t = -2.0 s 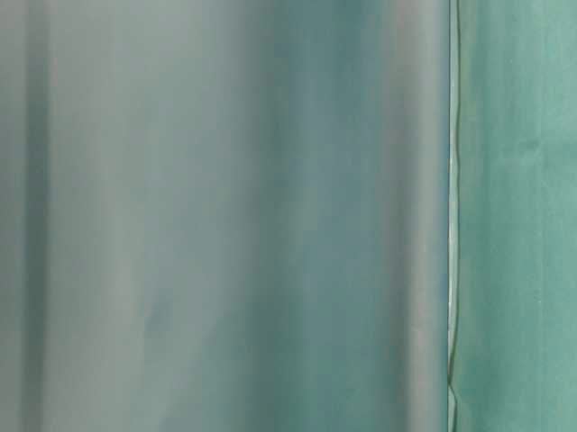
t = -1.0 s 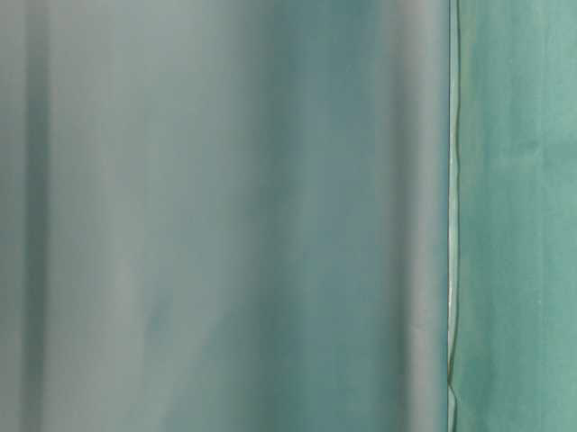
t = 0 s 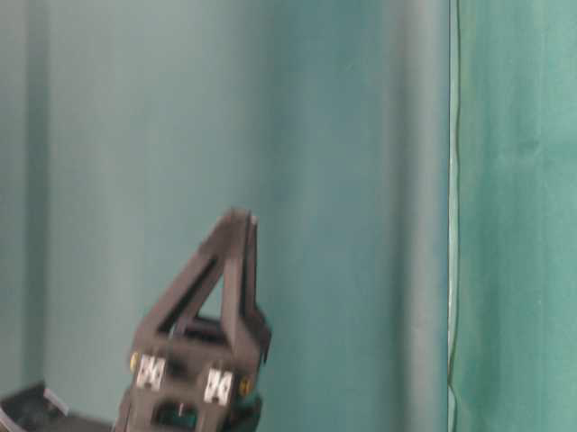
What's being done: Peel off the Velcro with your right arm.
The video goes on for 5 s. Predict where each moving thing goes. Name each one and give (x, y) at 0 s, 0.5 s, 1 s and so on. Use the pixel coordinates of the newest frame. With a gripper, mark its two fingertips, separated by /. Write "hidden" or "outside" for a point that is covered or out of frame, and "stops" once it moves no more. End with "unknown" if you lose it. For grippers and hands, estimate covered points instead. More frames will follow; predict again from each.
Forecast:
black Velcro strap bundle: hidden hidden hidden hidden hidden hidden hidden (441, 192) (345, 204) (323, 215) (310, 229)
left gripper: (241, 211)/(252, 217) (290, 160)/(296, 164) (409, 168)/(406, 170) (512, 175)/(511, 177) (575, 176)/(575, 179) (575, 177)/(575, 179) (550, 181)/(547, 182) (455, 187)/(449, 188) (355, 192)/(355, 196) (323, 197)/(333, 205) (308, 210)/(320, 219)

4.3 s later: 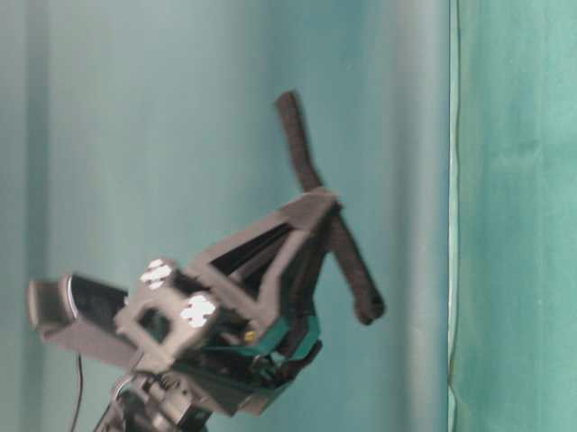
black Velcro strap bundle: (328, 210) (315, 224) (302, 238) (292, 250) (299, 254) (302, 257) (304, 258) stops
left gripper: (328, 192)/(337, 200) (313, 206)/(324, 214) (298, 219)/(311, 228) (287, 231)/(302, 240) (293, 235)/(308, 244) (296, 238)/(312, 247) (299, 239)/(314, 249) stops
right gripper: outside outside outside (229, 120)/(278, 106) (243, 147)/(294, 136) (245, 153)/(296, 143) (245, 154)/(293, 146) (249, 157)/(289, 151) (253, 160)/(284, 155) (255, 163)/(283, 159) (255, 166)/(281, 161)

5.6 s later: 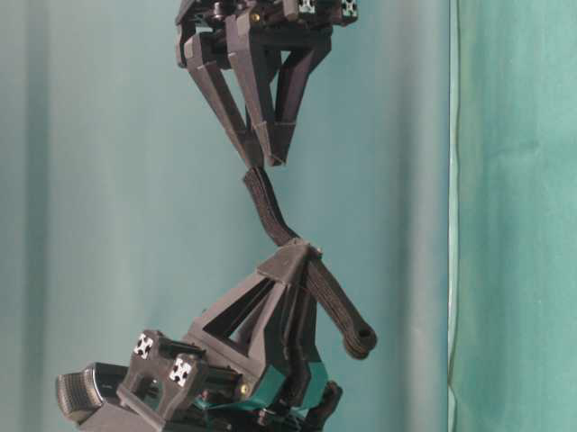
black Velcro strap bundle: (307, 262) (298, 260) (298, 260) (300, 261) (301, 264) (303, 265) (303, 265) (298, 258) (296, 255) (294, 252) (286, 249)
left gripper: (301, 240)/(316, 250) (293, 243)/(307, 253) (293, 243)/(307, 253) (296, 242)/(311, 252) (297, 242)/(312, 252) (298, 243)/(314, 253) (298, 243)/(314, 253) (293, 241)/(308, 250) (291, 240)/(306, 249) (288, 239)/(303, 249) (280, 236)/(295, 246)
right gripper: (257, 167)/(277, 165) (269, 162)/(281, 161) (269, 162)/(281, 161) (272, 171)/(283, 170) (265, 178)/(274, 177) (263, 179)/(271, 178) (265, 181)/(273, 180) (283, 184)/(292, 184) (301, 197)/(310, 195) (319, 209)/(329, 207) (338, 223)/(348, 220)

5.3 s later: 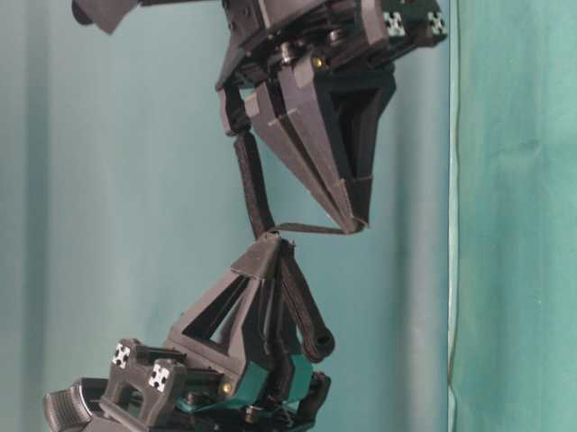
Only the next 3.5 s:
black Velcro strap bundle: (280, 247) (293, 254) (294, 253) (291, 254) (299, 258) (313, 270) (319, 296) (316, 317)
left gripper: (274, 234)/(289, 244) (287, 238)/(302, 247) (286, 238)/(302, 248) (270, 237)/(286, 245) (280, 240)/(296, 250) (299, 255)/(314, 265) (311, 284)/(324, 294) (309, 305)/(322, 314)
right gripper: (350, 231)/(360, 229) (362, 244)/(372, 241) (392, 235)/(403, 232) (454, 213)/(466, 207) (448, 204)/(461, 196) (420, 186)/(460, 161) (380, 151)/(444, 110) (362, 126)/(421, 87)

